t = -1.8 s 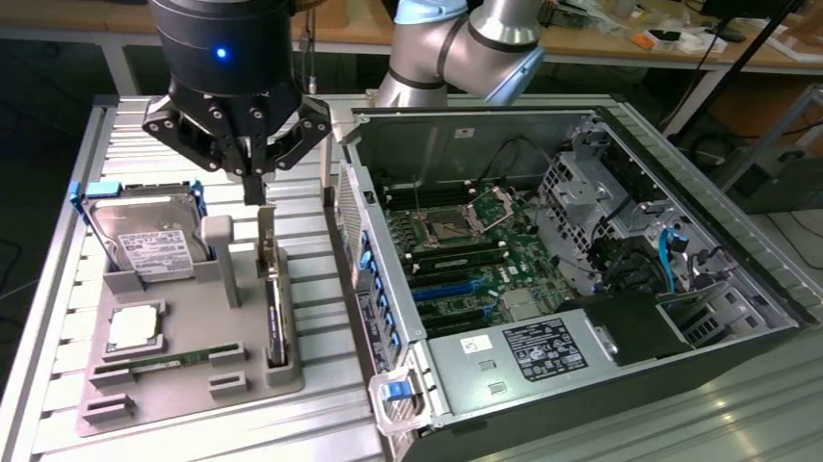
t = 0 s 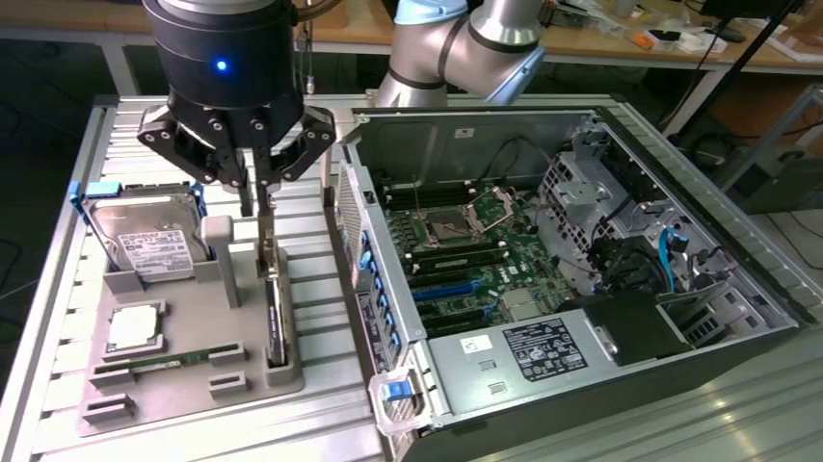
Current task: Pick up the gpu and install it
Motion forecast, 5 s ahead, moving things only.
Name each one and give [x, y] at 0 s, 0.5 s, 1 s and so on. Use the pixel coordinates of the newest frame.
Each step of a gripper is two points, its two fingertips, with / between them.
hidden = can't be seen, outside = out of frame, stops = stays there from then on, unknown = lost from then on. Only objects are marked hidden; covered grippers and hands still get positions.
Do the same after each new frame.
gripper: [258, 208]/[254, 208] [272, 207]/[239, 209] [279, 206]/[231, 208] [279, 206]/[231, 208] [280, 208]/[231, 210] [280, 212]/[232, 214] [281, 217]/[232, 219] [282, 222]/[232, 225] [283, 234]/[233, 237] stops

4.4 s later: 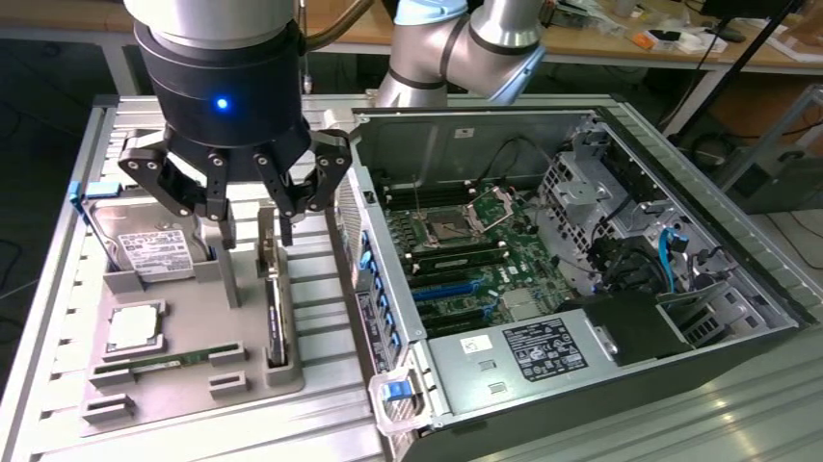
gripper: [284, 237]/[233, 240] [284, 237]/[233, 240] [284, 238]/[233, 242] [284, 241]/[234, 245] [284, 244]/[234, 247] [284, 246]/[235, 249] [285, 249]/[235, 252] [285, 251]/[236, 255] [285, 253]/[236, 257] stops

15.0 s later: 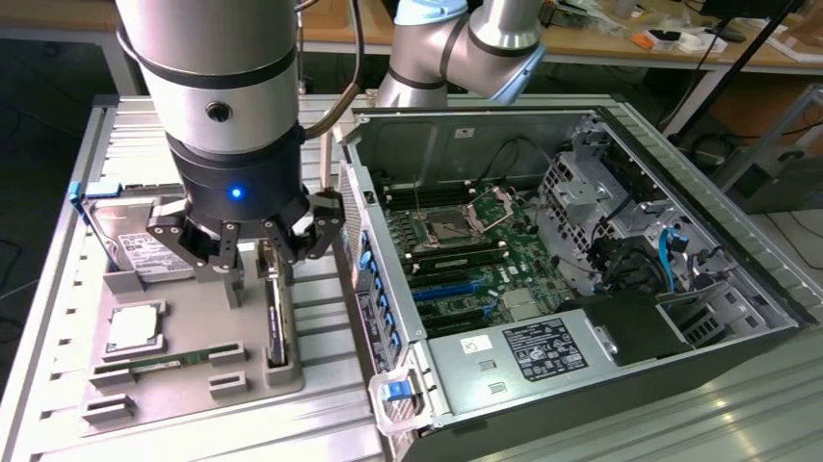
gripper: [286, 278]/[241, 282] [286, 279]/[241, 283] [286, 280]/[241, 284] [286, 282]/[241, 286] [286, 283]/[242, 287] [286, 285]/[242, 289] [286, 287]/[242, 291] [286, 290]/[243, 294] stops

